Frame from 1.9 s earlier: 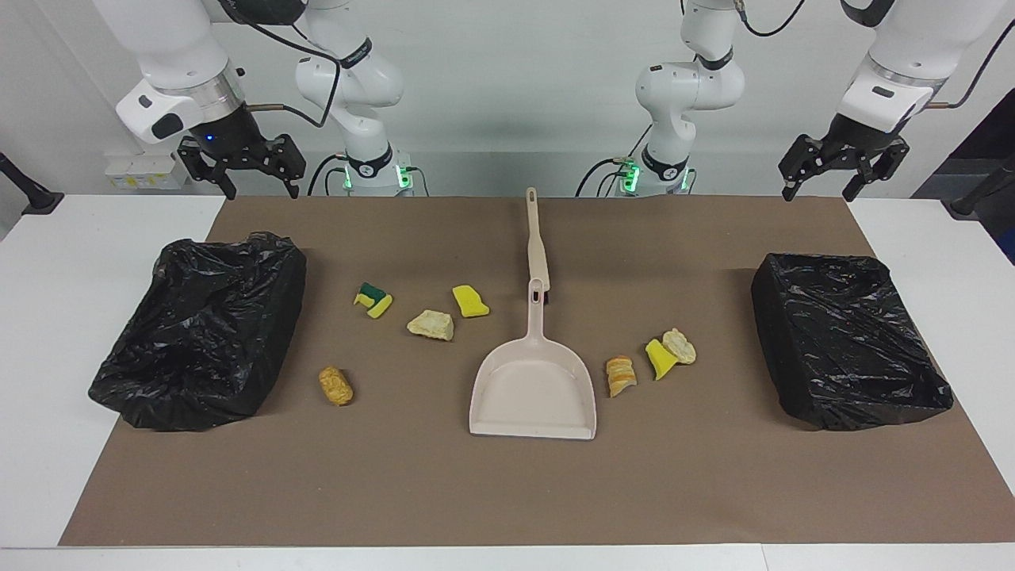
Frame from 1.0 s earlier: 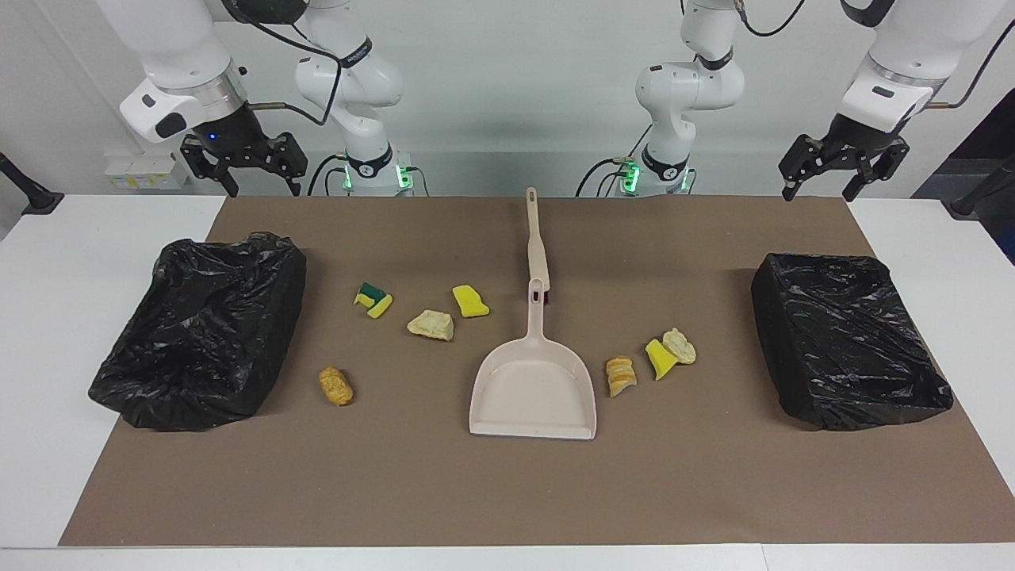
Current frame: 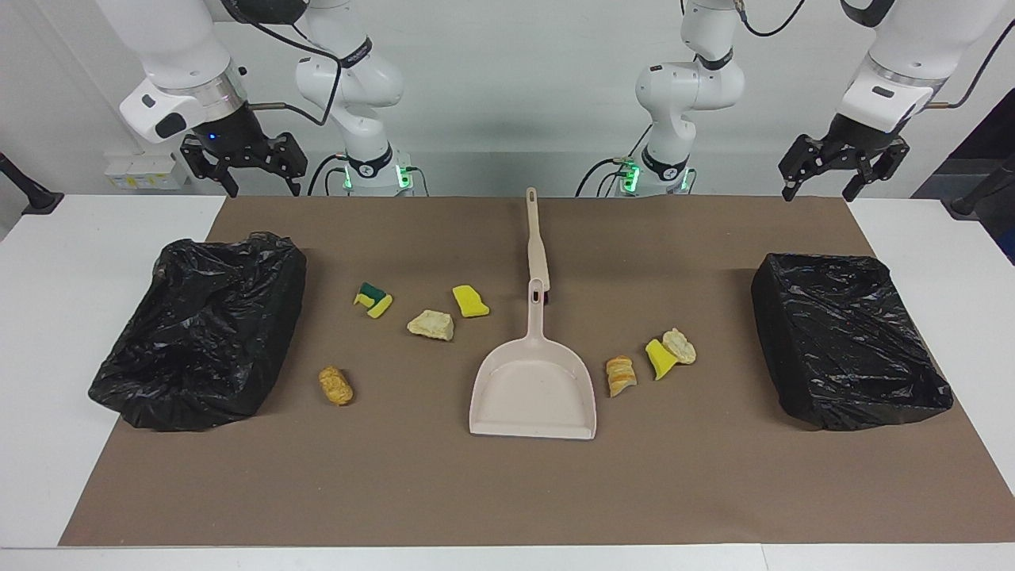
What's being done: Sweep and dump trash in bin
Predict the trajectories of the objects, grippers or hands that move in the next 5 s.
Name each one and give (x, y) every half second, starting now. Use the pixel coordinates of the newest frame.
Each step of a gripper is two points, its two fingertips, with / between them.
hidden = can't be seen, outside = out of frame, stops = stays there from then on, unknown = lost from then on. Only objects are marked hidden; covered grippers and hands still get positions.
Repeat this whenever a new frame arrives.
robot's right gripper: (236, 193)/(294, 192) (236, 193)/(294, 192) (236, 193)/(294, 192) (236, 193)/(294, 192) (232, 192)/(290, 192) (246, 190)/(303, 189) (298, 229)/(353, 225) (377, 268)/(429, 266) (455, 289)/(504, 291) (508, 304)/(553, 307) (515, 306)/(555, 309)

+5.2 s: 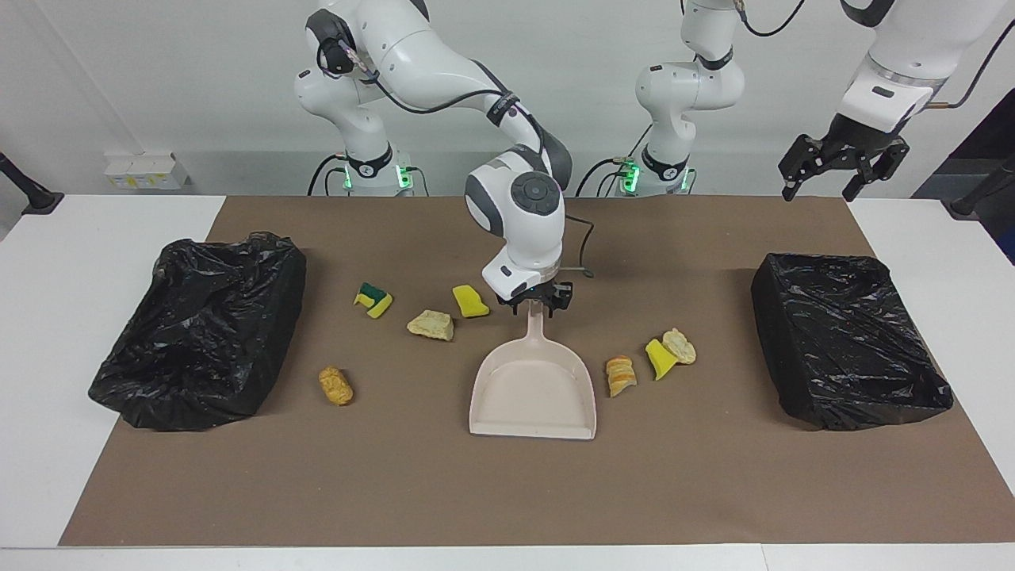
beige dustpan: (533, 381) (530, 381) (525, 382) (516, 385) (438, 393) (428, 391) (423, 383) (430, 367) (441, 344) (462, 309) (492, 297)
beige hand brush: hidden hidden hidden hidden (536, 249) (536, 249) (536, 249) (536, 249) (552, 254) (611, 271) (670, 287)
robot's left gripper: (791, 197)/(847, 196) (791, 196)/(847, 196) (751, 208)/(804, 210) (682, 223)/(731, 225) (587, 225)/(630, 222) (518, 237)/(556, 234) (508, 219)/(545, 218) (515, 220)/(545, 218) (530, 224)/(540, 223) (586, 234)/(597, 233) (681, 257)/(693, 256)
robot's right gripper: (516, 312)/(551, 314) (523, 319)/(538, 320) (523, 319)/(538, 320) (504, 321)/(519, 322) (434, 317)/(451, 317) (391, 315)/(408, 312) (382, 313)/(399, 307) (370, 308)/(384, 298) (370, 299)/(379, 286) (386, 298)/(390, 284) (441, 296)/(441, 283)

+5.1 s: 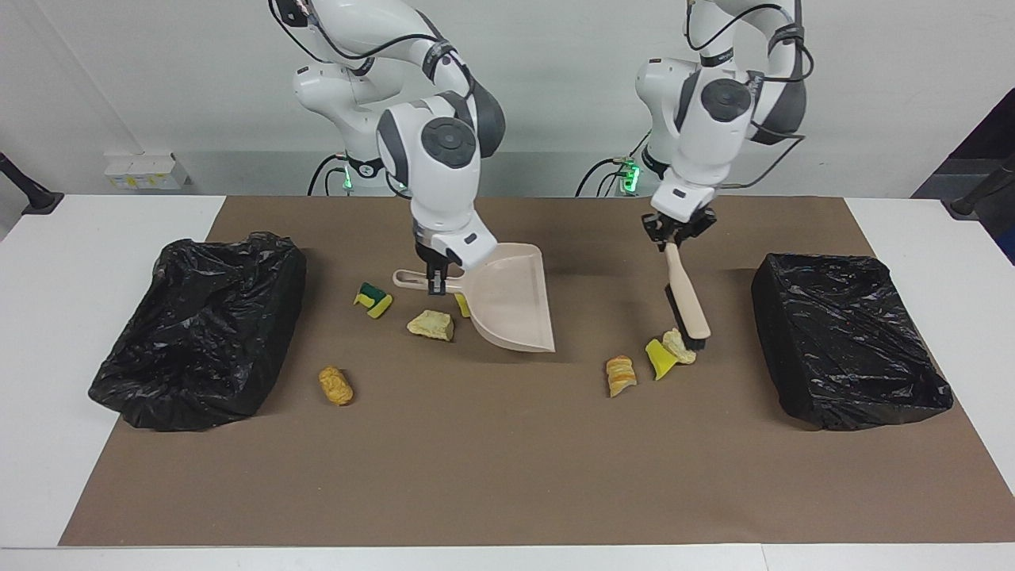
beige dustpan: (498, 295) (517, 321) stops
beige hand brush: (682, 290) (727, 360) (656, 348) (590, 321) (603, 306) (657, 297) (609, 290) (584, 288) (577, 289) (587, 277) (594, 253)
striped croissant piece: (620, 374) (620, 374) (615, 376) (553, 351) (509, 325) stops
yellow sponge wedge: (660, 358) (660, 358) (631, 354) (562, 322) (533, 297) (533, 297) (533, 297) (525, 297) (512, 297) stops
pale bread piece: (679, 344) (679, 344) (641, 324) (633, 320) (633, 320) (620, 320) (583, 319) (556, 316) (539, 311) stops
robot's left gripper: (702, 266)/(714, 265) (719, 315)/(731, 315) (651, 307)/(663, 308) (585, 280)/(596, 283) (588, 261)/(599, 263) (660, 255)/(671, 253) (612, 257)/(623, 256) (554, 242)/(565, 244) (570, 255)/(580, 256) (599, 239)/(610, 238) (576, 215)/(586, 213)
robot's right gripper: (446, 300)/(447, 287) (461, 314)/(462, 302) stops

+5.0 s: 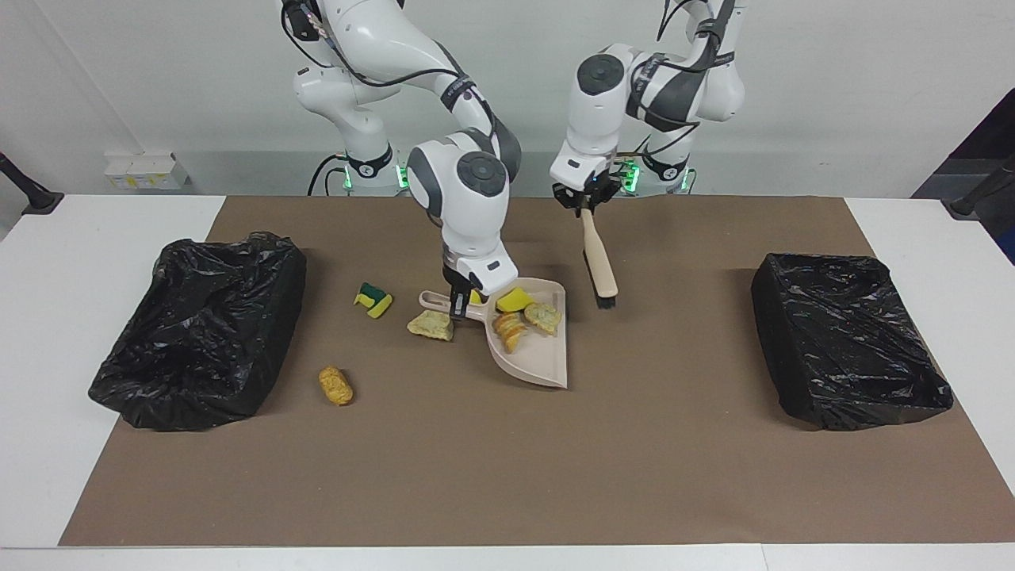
beige dustpan: (517, 328) (489, 314) (424, 303) (344, 290) (299, 280) (219, 273) (159, 275) (118, 264) (90, 251) (67, 235) (81, 234)
beige hand brush: (596, 254) (571, 248) (548, 251) (541, 252) stops
striped croissant piece: (509, 330) (480, 319) (414, 306) (336, 295) (294, 285) (214, 277) (172, 278) (222, 282) (259, 284) stops
yellow sponge wedge: (514, 300) (486, 286) (423, 272) (346, 257) (306, 247) (230, 241) (183, 244) (170, 247) (190, 263) (198, 270) (198, 270)
pale bread piece: (542, 317) (514, 302) (452, 288) (375, 276) (334, 266) (259, 262) (230, 275) (218, 292) (207, 295) stops
robot's left gripper: (580, 216)/(591, 215) (550, 215)/(560, 213) (530, 222)/(540, 220) (527, 221)/(537, 221) (529, 234)/(562, 230) (591, 269)/(628, 261) (685, 262)/(726, 259) (753, 243)/(799, 242) (782, 205)/(835, 205) (785, 199)/(838, 198) (779, 183)/(833, 184)
robot's right gripper: (457, 320)/(459, 307) (411, 308)/(414, 294) (328, 299)/(333, 284) (255, 283)/(263, 268) (197, 268)/(206, 254) (125, 250)/(135, 235) (52, 243)/(63, 229) (13, 229)/(22, 214) outside outside outside

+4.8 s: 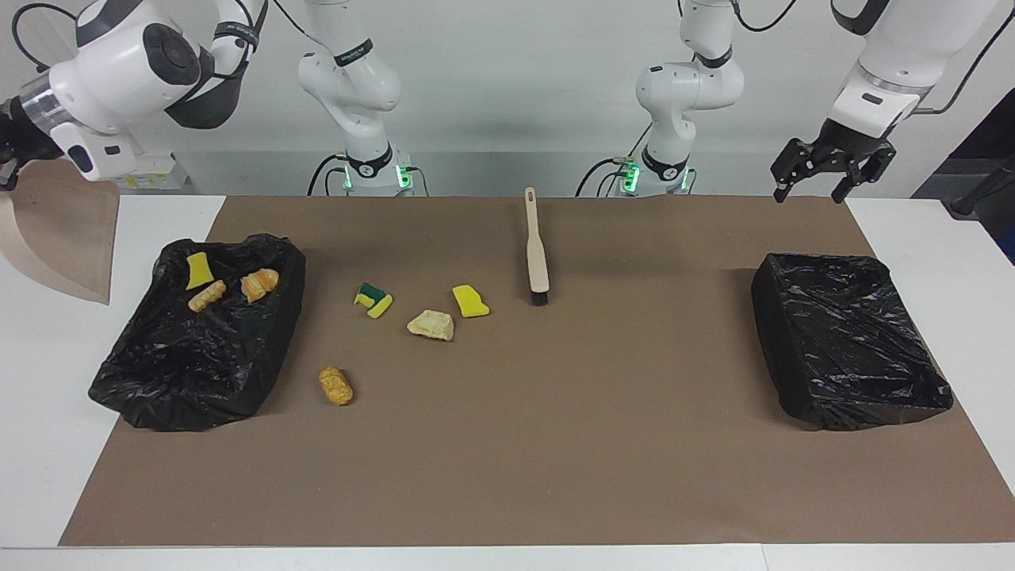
beige dustpan: (54, 224) (125, 250) (180, 264) (287, 301) (360, 328) (397, 333) (456, 341) (501, 364) (525, 391) (530, 400) (530, 400)
robot's left gripper: (781, 195)/(835, 195) (780, 182)/(834, 182) (781, 181)/(834, 181) (782, 181)/(836, 181) (782, 181)/(836, 181) (782, 180)/(835, 180) (782, 180)/(835, 180) (782, 180)/(835, 180) (782, 180)/(835, 180) (775, 199)/(830, 200) (684, 290)/(736, 289)
robot's right gripper: outside (31, 217)/(38, 203) (117, 246)/(125, 233) (219, 267)/(231, 255) (302, 275)/(316, 266) (400, 270)/(416, 266) (478, 266)/(494, 264) (515, 319)/(530, 319) (512, 333)/(547, 333) (501, 284)/(549, 283) (493, 235)/(538, 233)

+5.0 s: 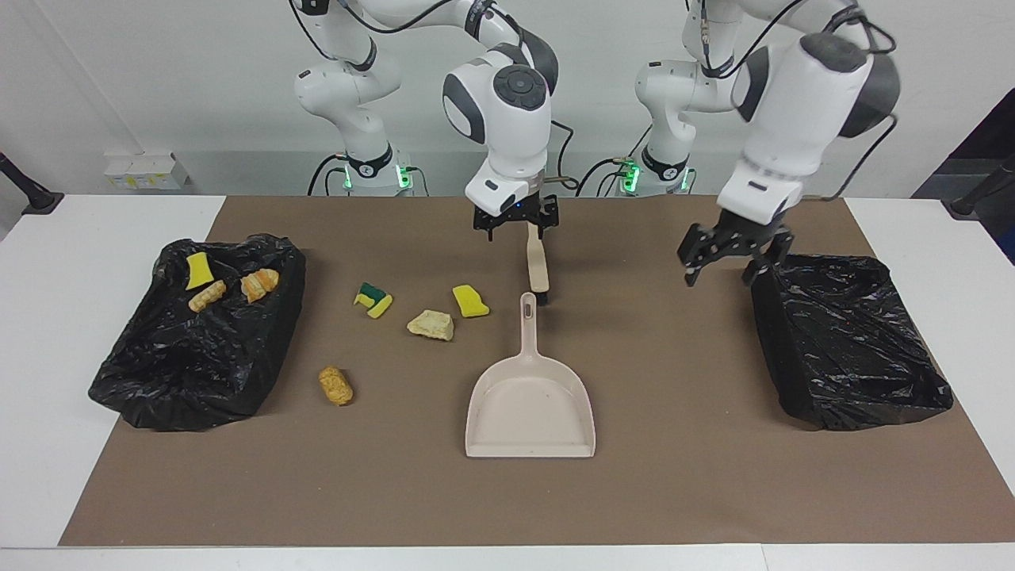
beige dustpan: (530, 400) (530, 400) (530, 400) (530, 400) (533, 399) (548, 401) (600, 371) (603, 327) (589, 312) (577, 310) (573, 309)
beige hand brush: (536, 249) (536, 249) (536, 249) hidden hidden (527, 246) (480, 252) (374, 291) (351, 298) (367, 286) (429, 288)
green and yellow sponge: (373, 300) (373, 300) (373, 300) (373, 300) (373, 300) (373, 300) (373, 300) (373, 300) (379, 301) (387, 304) (450, 314)
cream foam chunk: (431, 325) (431, 325) (431, 325) (431, 325) (431, 325) (431, 325) (431, 325) (431, 325) (431, 325) (431, 325) (463, 345)
robot's left gripper: (692, 284)/(745, 283) (596, 337)/(644, 334) (533, 340)/(580, 341) (513, 342)/(558, 345) (532, 338)/(548, 339) (572, 332)/(588, 336) (663, 300)/(677, 310) (664, 283)/(673, 296) (632, 283)/(639, 295) (624, 282)/(630, 293) (624, 282)/(630, 293)
robot's right gripper: (492, 239)/(538, 237) (501, 218)/(543, 215) (505, 217)/(544, 213) (516, 223)/(547, 221) (524, 225)/(538, 225) (516, 216)/(526, 216) (457, 217)/(469, 217) (373, 255)/(385, 257) (333, 262)/(344, 264) (360, 244)/(370, 246) (427, 256)/(438, 257)

